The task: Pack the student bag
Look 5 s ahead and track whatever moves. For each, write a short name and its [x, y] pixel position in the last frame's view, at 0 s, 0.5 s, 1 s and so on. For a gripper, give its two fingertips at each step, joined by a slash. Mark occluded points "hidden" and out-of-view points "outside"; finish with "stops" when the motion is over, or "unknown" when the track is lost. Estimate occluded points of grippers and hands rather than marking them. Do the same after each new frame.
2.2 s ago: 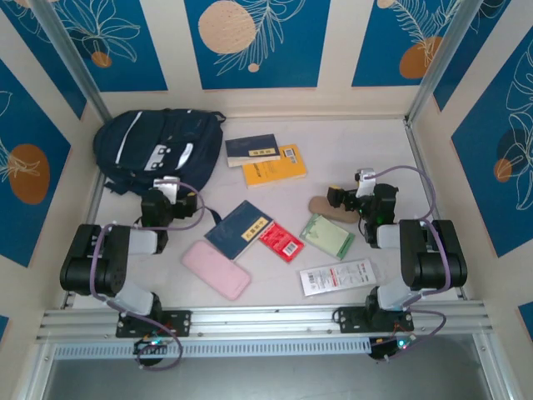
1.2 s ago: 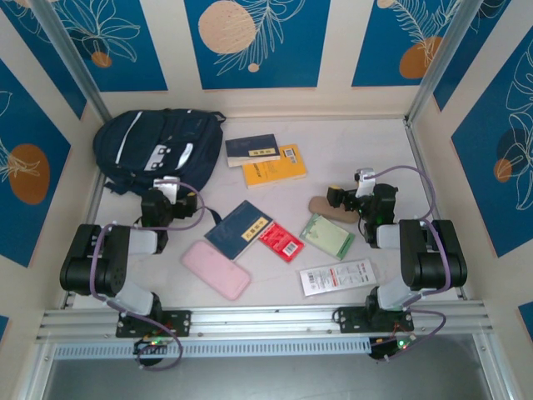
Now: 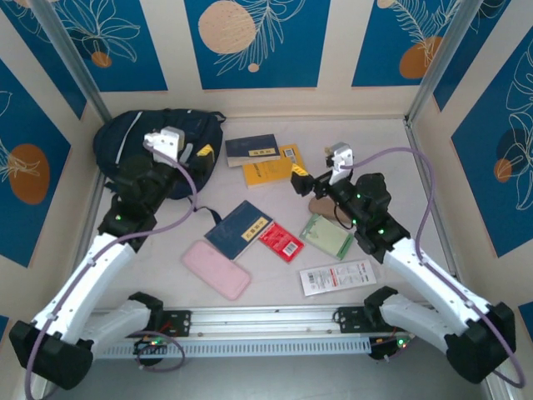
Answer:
navy backpack: [158, 152] [158, 152] [158, 152] [158, 148] [158, 140] [190, 138] [236, 161] [236, 167] [236, 167] [234, 165] [247, 168]
dark navy notebook with yellow label: [252, 150] [252, 150] [252, 150] [252, 150] [252, 150] [277, 143] [299, 138] [299, 138] [299, 138] [297, 136] [301, 134]
robot's left gripper: [171, 136]/[206, 146] [161, 149]/[193, 143] [179, 154]/[206, 152] [191, 150]/[192, 150] [172, 126]/[174, 125] [203, 120]/[204, 119] [269, 138]/[280, 134] [241, 136]/[260, 129] [180, 175]/[200, 165] [176, 185]/[196, 176] [171, 184]/[191, 175]
robot's right gripper: [296, 164]/[326, 150] [300, 159]/[326, 166] [288, 198]/[316, 202] [290, 202]/[313, 206] [296, 202]/[321, 208] [302, 202]/[326, 211] [309, 198]/[334, 210] [299, 193]/[318, 205] [268, 197]/[285, 215] [269, 202]/[269, 202] [284, 160]/[284, 161]

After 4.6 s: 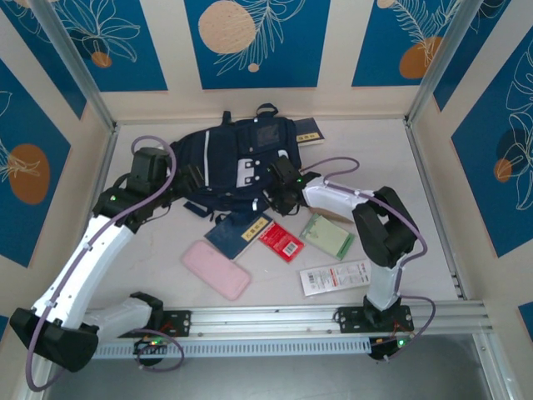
navy backpack: [233, 164] [250, 169] [266, 175] [273, 177] [273, 177] [272, 174] [271, 169] stops
dark navy notebook with yellow label: [297, 135] [302, 134] [308, 132] [311, 132] [311, 132] [311, 132] [311, 132] hidden hidden hidden hidden
blue notebook with yellow label: [239, 230] [244, 226] [249, 222] stops
robot's left gripper: [174, 185]/[194, 175] [171, 184]/[192, 176] [187, 198]/[207, 192] [189, 200]/[209, 196] [189, 200]/[209, 196] [194, 202]/[213, 198] [224, 208]/[238, 212] [246, 219]/[265, 227] [250, 209]/[271, 215] [262, 208]/[263, 208] [258, 210]/[258, 210]
robot's right gripper: [270, 200]/[270, 200] [291, 160]/[291, 160] [323, 192]/[341, 206] [264, 184]/[281, 183] [245, 196]/[254, 195] [246, 198]/[247, 198] [250, 162]/[251, 163] [253, 155]/[253, 155] [253, 150]/[254, 151] [253, 155]/[253, 155] [259, 162]/[259, 162]

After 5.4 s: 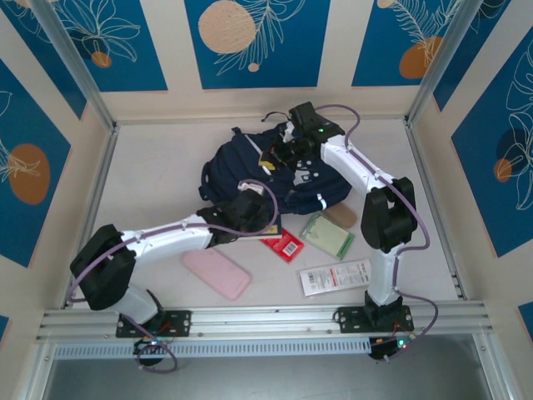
robot's left gripper: [250, 213]/[262, 216] [260, 210]/[277, 215] [266, 199]/[283, 202] [271, 198]/[271, 198] [267, 202]/[270, 203] [268, 199]/[268, 199] [263, 203]/[263, 203] [248, 212]/[248, 212] [233, 212]/[233, 212] [239, 206]/[239, 206] [246, 204]/[246, 204]
robot's right gripper: [261, 163]/[261, 163] [263, 153]/[263, 153] [261, 147]/[262, 147] [259, 150]/[259, 150] [260, 151]/[260, 151] [258, 152]/[258, 152] [263, 153]/[264, 153] [263, 160]/[263, 160] [267, 163]/[268, 164] [279, 164]/[299, 178] [285, 194]/[295, 219]

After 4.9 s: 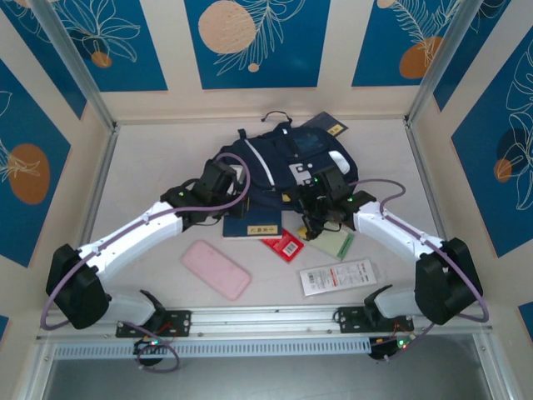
navy backpack: [283, 168] [292, 163] [295, 164] [293, 169] [292, 169] [292, 169] [298, 174] [303, 178] [308, 182] stops
robot's left gripper: [245, 203]/[245, 203] [244, 200]/[244, 200] [244, 218]/[255, 221] [257, 226]/[271, 231] [263, 221]/[266, 222] [261, 220]/[261, 221] [248, 218]/[248, 218] [261, 227]/[261, 227] [287, 234]/[287, 234] [291, 236]/[291, 236] [285, 237]/[285, 237]
robot's right gripper: [286, 200]/[298, 227] [297, 182]/[298, 185] [310, 196]/[311, 199] [307, 196]/[308, 199] [306, 197]/[307, 200] [307, 198]/[308, 201] [315, 196]/[317, 199] [324, 190]/[333, 207] [310, 203]/[323, 222] [307, 219]/[311, 225] [312, 222]/[312, 223]

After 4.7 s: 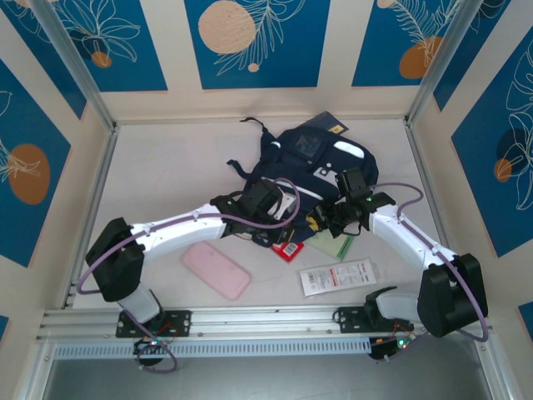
navy backpack: [310, 183] [312, 184] [314, 184] [317, 186] [321, 191] [326, 195] stops
robot's left gripper: [290, 235]/[290, 235] [281, 234]/[281, 234] [267, 224]/[267, 224] [271, 218]/[271, 218] [292, 232]/[292, 232] [302, 233]/[302, 233] [298, 239]/[298, 239] [294, 235]/[294, 235] [294, 234]/[298, 236] [289, 234]/[289, 234] [276, 224]/[276, 224]
robot's right gripper: [310, 221]/[310, 222] [314, 222]/[314, 222] [323, 215]/[323, 216] [336, 206]/[341, 214] [334, 207]/[343, 223] [317, 219]/[324, 237] [322, 234]/[323, 235] stops

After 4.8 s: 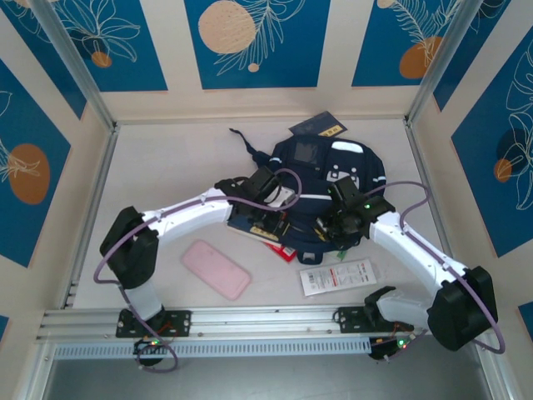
navy backpack: [325, 194] [328, 188] [332, 181] [334, 163] [327, 138] [284, 124] [239, 144] [238, 167] [248, 174] [253, 177] [254, 177]
robot's left gripper: [283, 229]/[283, 229] [270, 210]/[270, 210] [273, 182]/[273, 182] [272, 177]/[276, 176] [228, 147]/[243, 142] [199, 167]/[216, 164] [184, 163]/[203, 160] [186, 168]/[204, 166] [197, 174]/[215, 173] [253, 175]/[270, 186] [265, 182]/[282, 198]
robot's right gripper: [320, 232]/[320, 232] [329, 222]/[329, 223] [348, 194]/[349, 195] [350, 178]/[350, 179] [351, 102]/[351, 103] [272, 80]/[273, 80] [253, 131]/[254, 131] [262, 184]/[263, 183] [291, 207]/[298, 209] [291, 199]/[316, 207] [330, 200]/[353, 218]

